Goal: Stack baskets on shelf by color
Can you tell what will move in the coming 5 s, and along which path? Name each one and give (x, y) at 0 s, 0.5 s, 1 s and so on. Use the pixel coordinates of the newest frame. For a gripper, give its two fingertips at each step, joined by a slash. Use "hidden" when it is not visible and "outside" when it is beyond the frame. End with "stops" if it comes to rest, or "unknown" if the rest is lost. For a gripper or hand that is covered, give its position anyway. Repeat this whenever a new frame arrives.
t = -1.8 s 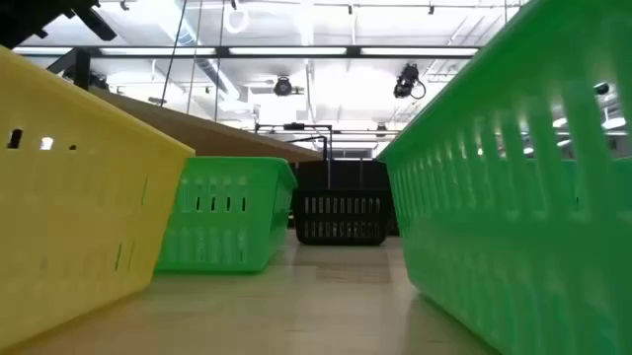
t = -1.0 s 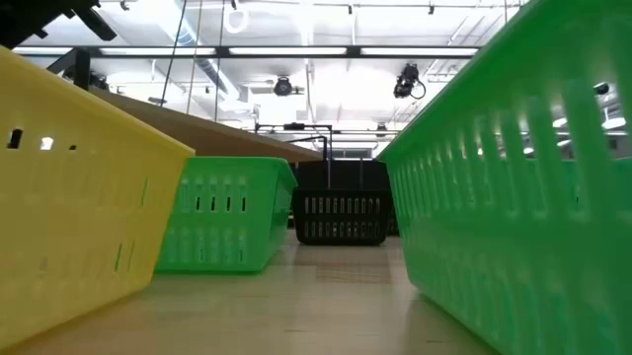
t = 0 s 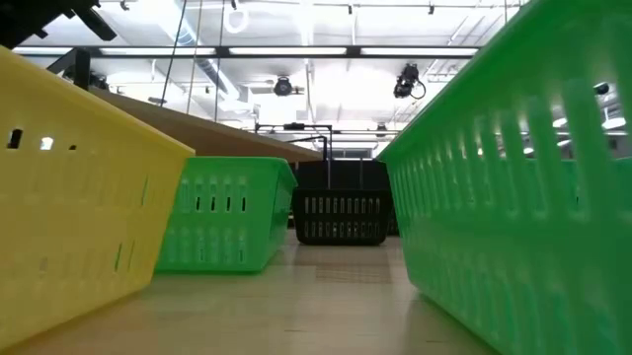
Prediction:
robot's right gripper: outside outside outside outside outside outside outside outside outside (408, 103)/(423, 110) (404, 157)/(412, 163)

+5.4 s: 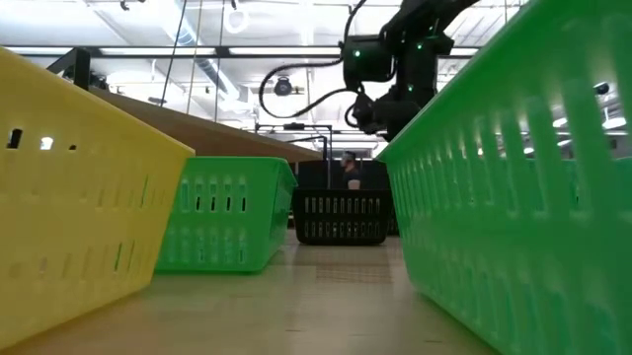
black plastic basket: (411, 213) (409, 212) (409, 212) (408, 212) (407, 211) (407, 211) (402, 197) (384, 123) (351, 85) (311, 93) (272, 101)
robot's right gripper: (403, 190)/(411, 191) (418, 208)/(421, 207) (395, 163)/(397, 163) (412, 204)/(413, 200) (393, 190)/(395, 185) (392, 217)/(394, 211) (415, 223)/(414, 223) (398, 135)/(398, 135) (350, 48)/(350, 48) (301, 74)/(300, 74) (283, 116)/(282, 116)

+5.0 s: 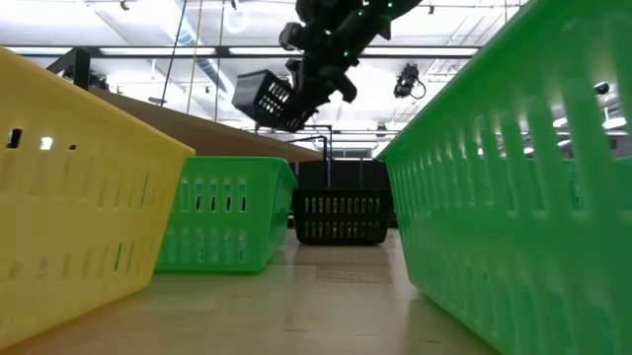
black plastic basket: (272, 101) (266, 118) (263, 129) (263, 129) (263, 129) (263, 129) (262, 129) (262, 129) (260, 129) (256, 128) (254, 127)
robot's left gripper: outside outside outside (207, 29)/(219, 16) (222, 96)/(235, 92) (226, 109)/(238, 104) (225, 136)/(239, 133) (232, 131)/(242, 131) (237, 130)/(241, 129) stops
robot's right gripper: (283, 116)/(282, 116) (275, 104)/(272, 100) (286, 77)/(287, 74) (321, 61)/(326, 66) (378, 34)/(384, 43) (390, 29)/(395, 38) (394, 31)/(399, 41) stops

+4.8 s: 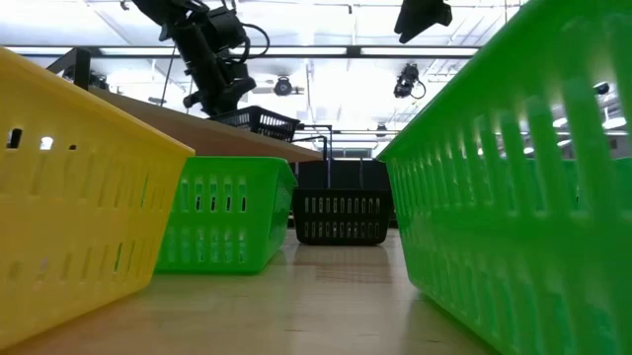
robot's left gripper: (237, 129)/(240, 129) (237, 130)/(239, 129) (236, 130)/(240, 129) (239, 111)/(247, 109) (255, 62)/(262, 52) (251, 11)/outside outside (235, 17)/outside (228, 108)/(215, 71) (226, 168)/(215, 145) (229, 218)/(220, 209)
robot's right gripper: (395, 32)/(400, 42) (395, 34)/(400, 42) (395, 34)/(400, 42) (395, 33)/(400, 42) (396, 34)/(402, 43) (403, 14)/(410, 30) outside/(445, 2) outside outside outside outside

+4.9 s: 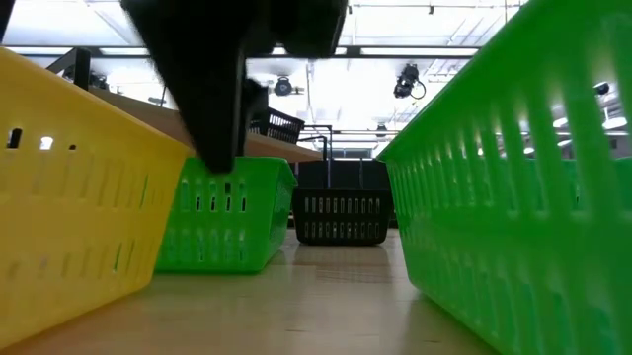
green plastic basket: (225, 212) (223, 192) (255, 77) (243, 49) (253, 71) (217, 71) (182, 71) (157, 73) (177, 85) (197, 96) (200, 101)
robot's left gripper: (232, 200)/(223, 184) (265, 189)/(265, 189) (304, 45)/(304, 44) (291, 38)/(292, 38) (297, 60)/(298, 59) (269, 46)/(270, 46) (215, 75)/(216, 75) (206, 81)/(207, 81) (224, 91)/(225, 90) (247, 96)/(248, 96) (240, 97)/(242, 96)

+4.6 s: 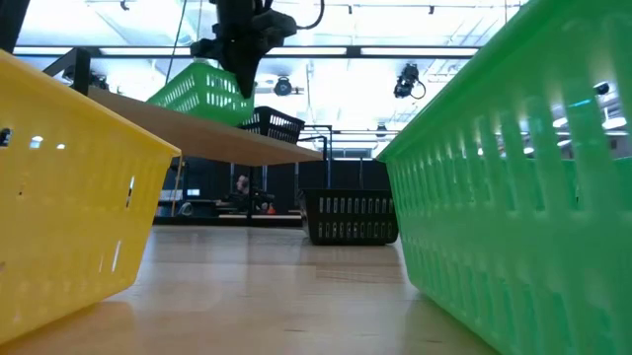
robot's left gripper: (245, 97)/(248, 96) (240, 97)/(242, 96) (241, 96)/(248, 94) (235, 94)/(243, 91) (247, 69)/(261, 63) outside outside outside outside stops

